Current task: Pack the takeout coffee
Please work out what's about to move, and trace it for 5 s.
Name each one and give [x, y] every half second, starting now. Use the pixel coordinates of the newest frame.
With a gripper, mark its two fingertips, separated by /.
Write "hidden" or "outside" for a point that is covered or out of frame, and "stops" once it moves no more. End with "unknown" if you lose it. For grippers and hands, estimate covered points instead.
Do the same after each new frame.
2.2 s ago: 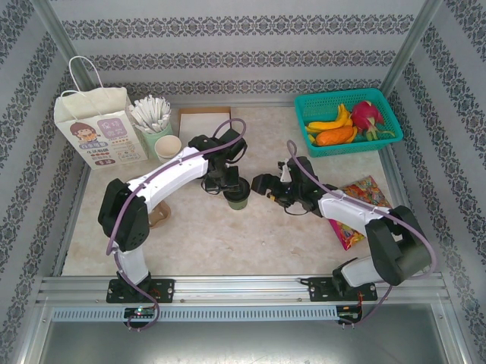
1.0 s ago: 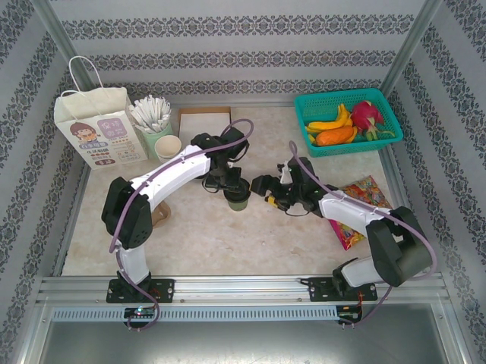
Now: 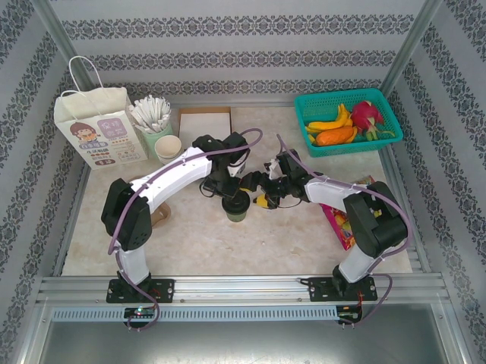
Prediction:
robot's left gripper: [228, 198]/[228, 198] [228, 198]/[229, 198] [230, 199]/[231, 199] [230, 199]/[231, 200] [228, 200]/[229, 200] [229, 196]/[233, 196] [230, 196]/[234, 197] [231, 195]/[236, 196] [228, 192]/[235, 192] [196, 192]/[215, 187] [189, 202]/[214, 194]
robot's right gripper: [240, 189]/[253, 202] [242, 190]/[255, 202] [248, 195]/[262, 206] [250, 196]/[265, 206] [248, 197]/[263, 205] [247, 200]/[260, 205] [245, 198]/[258, 203] [245, 199]/[257, 203] [243, 197]/[256, 202] [237, 194]/[259, 199] [230, 193]/[254, 195]

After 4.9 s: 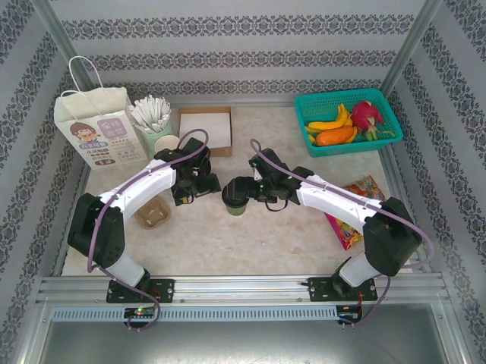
green paper coffee cup: [235, 201] [236, 201] [238, 199] [248, 186] [270, 155] [258, 143] [275, 136] stops
black cup lid: [235, 195] [236, 194] [238, 193] [247, 180] [270, 149] [258, 135] [275, 127] stops
brown pulp cup carrier: [149, 203] [149, 203] [149, 203] [149, 203] [149, 203] [149, 203] [149, 203] [149, 203] [149, 203] [173, 211] [194, 216]
robot's left gripper: [189, 201]/[215, 192] [189, 203]/[215, 195] [189, 203]/[215, 195] [182, 188]/[208, 179] [168, 183]/[194, 172] [162, 184]/[188, 172] [158, 183]/[183, 169] [145, 193]/[169, 177] [154, 215]/[178, 201] [182, 219]/[204, 206] [218, 202]/[242, 195]
robot's right gripper: [232, 193]/[256, 196] [225, 193]/[250, 194] [228, 195]/[250, 196] [243, 182]/[263, 184] [261, 149]/[280, 153] [252, 134]/[269, 141] [266, 125]/[284, 133] [267, 124]/[289, 133] [274, 122]/[298, 131] [267, 153]/[293, 157] [275, 166]/[302, 173]

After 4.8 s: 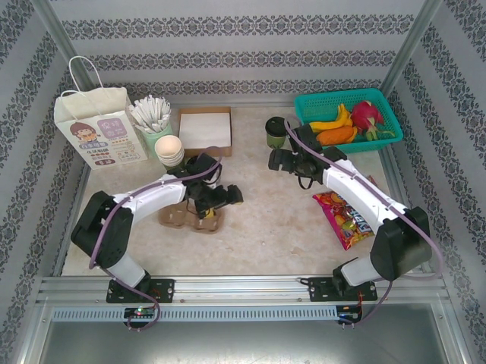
brown pulp cup carrier: [191, 216] [197, 215] [200, 215] [210, 214] [245, 205] [259, 198] stops
white printed paper bag: [102, 127] [102, 127] [102, 127] [102, 127] [102, 127] [102, 127] [102, 127] [102, 127] [101, 129] [106, 148] [113, 172]
robot's left gripper: [216, 214]/[239, 204] [174, 185]/[200, 175] [139, 214]/[165, 202] [129, 196]/[155, 180] [111, 170]/[139, 154] [100, 156]/[126, 137] [97, 145]/[115, 119] [103, 134]/[111, 107] [108, 129]/[110, 122] [87, 143]/[87, 142] [84, 177]/[84, 176]
robot's right gripper: [276, 162]/[302, 167] [241, 182]/[266, 185] [222, 211]/[240, 208] [239, 209]/[245, 207] [272, 189]/[277, 186] [277, 175]/[286, 168] [285, 152]/[314, 146] [308, 152]/[338, 156] [308, 156]/[338, 160] [301, 158]/[330, 162] [287, 164]/[314, 166]

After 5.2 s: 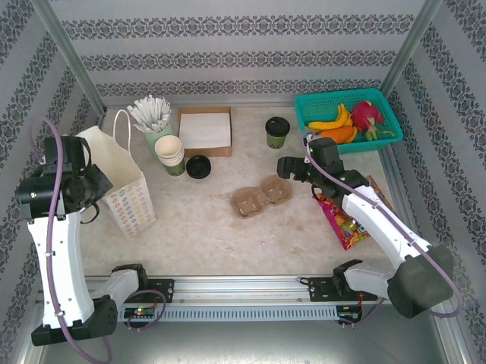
brown pulp cup carrier: [261, 196] [261, 196] [261, 196] [262, 197] [263, 197] [266, 196] [270, 194] [271, 194] [273, 193] [275, 192] [277, 191]
white printed paper bag: [115, 181] [162, 193] [185, 196] [199, 194] [207, 192] [211, 189] [212, 184] stops
robot's left gripper: [95, 189]/[96, 188] [134, 202]/[134, 201] [166, 200]/[167, 200] [183, 189]/[183, 190] [188, 191]/[189, 192] [197, 188]/[197, 188] [185, 180]/[200, 186] [165, 182]/[188, 179] [179, 171]/[181, 171] [168, 169]/[186, 169] [187, 170]/[198, 170]
robot's right gripper: [282, 164]/[309, 166] [260, 181]/[281, 179] [253, 201]/[271, 197] [256, 200]/[269, 196] [258, 200]/[267, 197] [263, 199]/[272, 196] [267, 196]/[275, 194] [267, 197]/[275, 194] [269, 195]/[276, 193] [270, 192]/[278, 191] [272, 192]/[279, 190]

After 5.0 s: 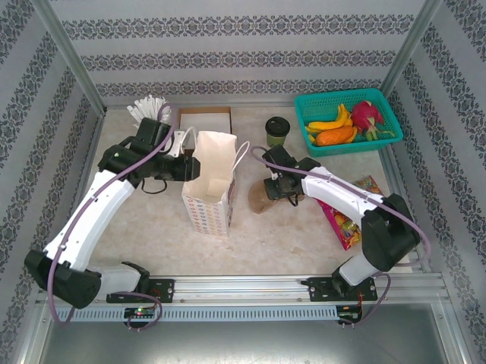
brown pulp cup carrier: [277, 191] [295, 179] [298, 138] [254, 138] [246, 151] [244, 170] [244, 181] [245, 188] stops
white printed paper bag: [210, 184] [217, 180] [233, 191] [235, 192] [237, 193] [236, 190] [238, 187] [242, 183] [244, 186] stops
robot's left gripper: [186, 170]/[198, 171] [199, 162]/[200, 162] [216, 165]/[217, 166] [220, 164]/[220, 165] [221, 165]/[221, 165] [221, 165]/[222, 166] [222, 163]/[222, 163] [224, 159]/[224, 159] [228, 158]/[231, 160] [203, 164]/[216, 184] [240, 190]/[242, 227]
robot's right gripper: [272, 192]/[279, 190] [290, 181]/[298, 180] [298, 138]/[304, 139] [258, 138]/[263, 140] [248, 149]/[252, 153] [246, 169]/[253, 171] [248, 181]/[256, 181] [245, 189]/[253, 187] [243, 193]/[251, 191] stops

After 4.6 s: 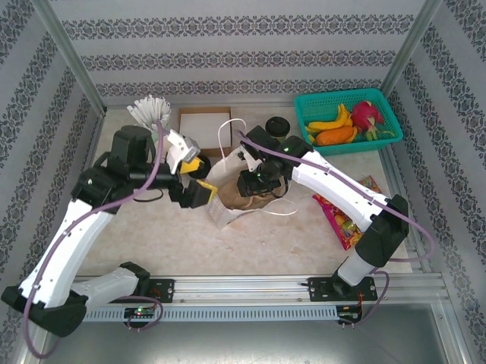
robot's left gripper: [205, 167]/[217, 190] [250, 194]/[250, 232] [270, 195]/[270, 222] [271, 208]/[271, 210] [266, 205]/[266, 206] [268, 206]/[269, 208] [208, 161]/[225, 185] [207, 143]/[221, 149] [226, 138]/[226, 139] stops
robot's right gripper: [244, 193]/[252, 191] [244, 192]/[252, 191] [244, 192]/[252, 191] [245, 192]/[253, 190] [248, 194]/[256, 193] [251, 201]/[259, 198] [250, 200]/[258, 198] [249, 200]/[257, 198] [249, 201]/[257, 199] [248, 205]/[257, 203] [243, 209]/[262, 204]

